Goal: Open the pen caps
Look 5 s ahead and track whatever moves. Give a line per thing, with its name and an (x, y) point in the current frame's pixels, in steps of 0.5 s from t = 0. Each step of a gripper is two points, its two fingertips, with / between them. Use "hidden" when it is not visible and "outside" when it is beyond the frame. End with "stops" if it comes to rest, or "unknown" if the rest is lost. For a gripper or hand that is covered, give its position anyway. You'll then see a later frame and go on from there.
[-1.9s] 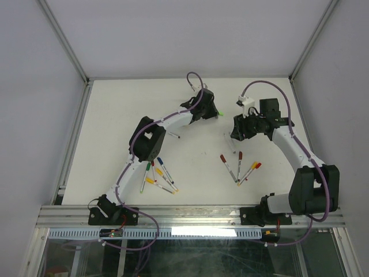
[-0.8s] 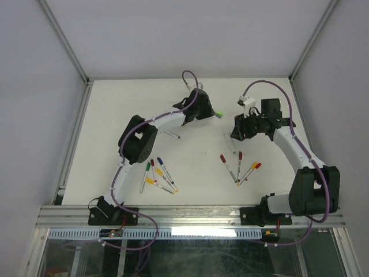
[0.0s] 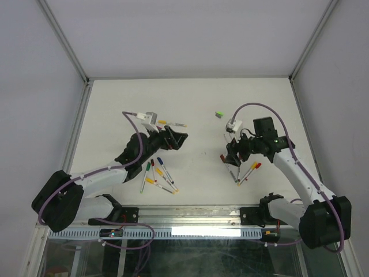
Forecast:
white marker body with dark red tip: (229, 170) (229, 170) (227, 170) (222, 172) (221, 171) (221, 167) (220, 161) stops
dark red pen cap: (223, 158) hidden (215, 164) (211, 166) (209, 166) (209, 160) (209, 153) stops
robot's left gripper: (172, 132)/(187, 133) (168, 143)/(178, 144) (168, 143)/(178, 144) (168, 143)/(177, 144) (168, 145)/(177, 146) (177, 153)/(186, 152) (196, 155)/(204, 151) (207, 149)/(212, 146) (211, 150)/(212, 149) stops
robot's right gripper: (225, 160)/(230, 151) (226, 171)/(231, 163) (227, 171)/(228, 169) (220, 174)/(221, 172) (222, 172)/(222, 171) (222, 165)/(222, 165) (220, 162)/(220, 162) stops

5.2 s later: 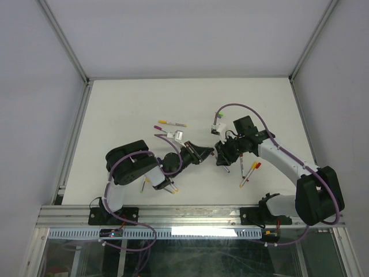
white marker body with dark red tip: (219, 161) (217, 155) (214, 149) (220, 154) (226, 146) stops
dark red pen cap: (211, 153) (207, 144) (202, 136) (172, 106) (164, 123) (161, 131) (163, 135) (176, 137) (201, 127) (213, 123) (216, 122)
robot's left gripper: (212, 148)/(213, 148) (213, 147)/(213, 147) (205, 135)/(205, 134) (174, 100)/(174, 100) (164, 118)/(165, 118) (160, 127)/(161, 126) (163, 130)/(163, 129) (176, 135)/(177, 135) (204, 123)/(205, 123) (213, 121)/(215, 121) (213, 119)/(218, 118)
robot's right gripper: (217, 164)/(219, 160) (217, 164)/(219, 161) (214, 153)/(214, 153) (221, 156)/(221, 156) (225, 146)/(225, 146) (225, 147)/(227, 146) (225, 147)/(228, 145) (223, 141)/(226, 139) (233, 136)/(236, 134) (236, 137)/(239, 134) (237, 137)/(240, 134)

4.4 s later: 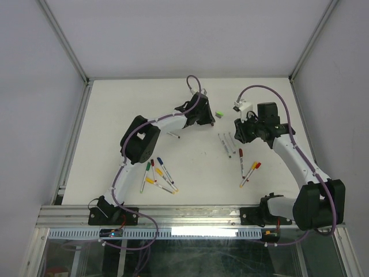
dark red pen cap: (212, 123) (215, 122) (219, 122) stops
white marker body with dark red tip: (242, 164) (242, 164) (242, 164) (242, 164) (242, 164) (242, 164) (242, 164) (242, 164) (244, 159) (244, 157) (245, 155)
dark red pen cap: (241, 153) (241, 153) (241, 153) (241, 153) hidden hidden hidden hidden (236, 148) (236, 147) (237, 145)
robot's left gripper: (213, 122)/(215, 121) (214, 119)/(218, 118) (210, 117)/(215, 117) (195, 116)/(205, 118) (171, 132)/(179, 139) (163, 142)/(171, 147) (165, 146)/(173, 148) stops
robot's right gripper: (235, 136)/(239, 134) (237, 137)/(240, 135) (237, 137)/(240, 134) (236, 137)/(241, 133) (234, 151)/(247, 141) (239, 159)/(252, 150) (239, 163)/(250, 155) (240, 166)/(245, 162) (243, 161)/(245, 160) (246, 157)/(247, 156) (246, 157)/(247, 157)

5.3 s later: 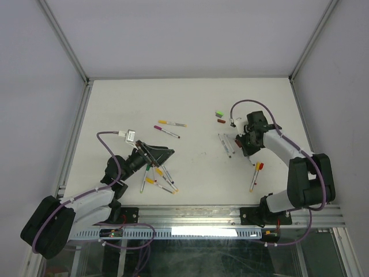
white marker body with dark red tip: (246, 154) (225, 158) (217, 160) (216, 161) (216, 161) (216, 162) (213, 163) stops
dark red pen cap: (238, 143) (216, 149) (207, 151) (206, 153) (207, 153) (207, 153) (206, 155) (205, 156) (205, 156) (207, 155) (190, 140)
robot's left gripper: (167, 147)/(173, 149) (180, 160)/(187, 160) (195, 155)/(203, 153) (202, 147)/(208, 145) (207, 150)/(209, 149) (208, 150)/(209, 150) (206, 154)/(207, 154) (206, 153)/(207, 153) (207, 153)/(207, 153) (208, 150)/(209, 151) (200, 143)/(201, 143)
robot's right gripper: (245, 154)/(246, 154) (223, 158)/(224, 158) (216, 161)/(216, 161) (215, 162)/(215, 161) (215, 162)/(215, 161) (215, 162)/(215, 162) (212, 166)/(215, 159) (212, 167)/(216, 157) (211, 166)/(214, 156) (209, 167)/(210, 162) (205, 160)/(205, 160)

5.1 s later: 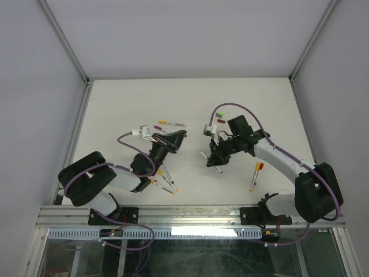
white marker body with dark red tip: (211, 162) (214, 163) (217, 161) (220, 160) (222, 155) (223, 150) stops
dark red pen cap: (184, 134) (161, 127) (159, 139) (164, 147) (167, 151) (167, 152) (170, 152) (174, 151) (179, 151) (192, 141) (212, 124)
robot's left gripper: (184, 130)/(185, 130) (157, 121)/(158, 121) (158, 136)/(159, 136) (164, 145)/(165, 145) (166, 147)/(167, 147) (166, 148)/(167, 148) (167, 148)/(168, 148) (168, 149)/(169, 149) (173, 150)/(174, 150) (197, 137)/(198, 137) (213, 122)/(214, 122)
robot's right gripper: (207, 164)/(207, 164) (210, 165)/(210, 165) (214, 163)/(215, 163) (218, 163)/(218, 163) (221, 156)/(221, 155) (221, 150)/(223, 149) (220, 149)/(223, 148) (219, 144)/(223, 142) (221, 139)/(224, 137) (223, 135)/(235, 125) (227, 134)/(239, 127)

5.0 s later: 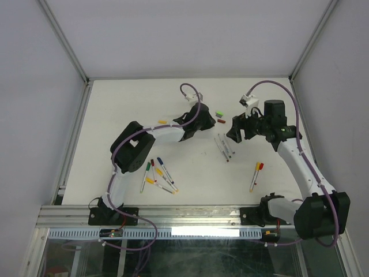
robot's left gripper: (213, 122)/(214, 122) (211, 124)/(213, 124) (209, 124)/(214, 122) (200, 117)/(213, 117) (175, 141)/(189, 147) (172, 142)/(186, 148) (176, 150)/(190, 156) stops
robot's right gripper: (227, 134)/(239, 127) (229, 133)/(241, 126) (230, 132)/(242, 126) (227, 142)/(237, 132) (234, 152)/(244, 140) (250, 159)/(263, 149) (257, 165)/(271, 156) (259, 166)/(274, 158) (262, 168)/(275, 162) (259, 172)/(266, 168) (257, 175)/(261, 172)

